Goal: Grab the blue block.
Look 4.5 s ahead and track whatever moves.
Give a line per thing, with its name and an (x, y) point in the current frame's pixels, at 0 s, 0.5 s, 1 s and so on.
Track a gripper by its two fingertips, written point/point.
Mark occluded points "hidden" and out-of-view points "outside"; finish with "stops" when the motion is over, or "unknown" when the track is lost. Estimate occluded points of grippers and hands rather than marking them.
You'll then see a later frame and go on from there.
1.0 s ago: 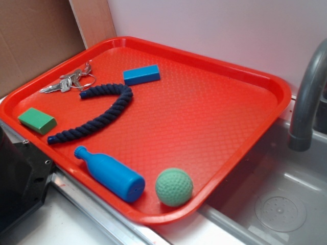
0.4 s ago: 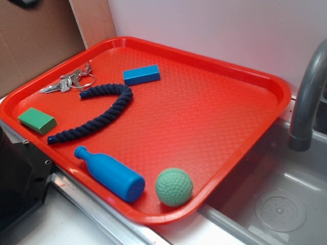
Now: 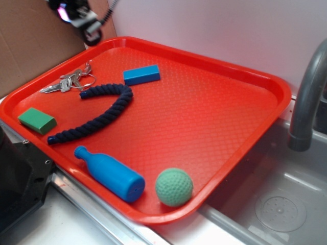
blue block: (142, 75) (142, 75) (142, 75) (122, 84) (117, 86) (116, 87) (115, 89) (113, 84) (98, 64) (75, 7)
dark blue rope: (98, 113) (98, 113) (98, 113) (94, 117) (93, 118) (92, 120) (89, 122) stops
robot's right gripper: (76, 25)/(96, 42) (130, 60)/(145, 77) (155, 71)/(168, 85) (133, 76)/(146, 90) (116, 54)/(133, 69) (108, 77)/(124, 93) (114, 85)/(129, 101) (119, 87)/(131, 99) (105, 59)/(123, 69) outside

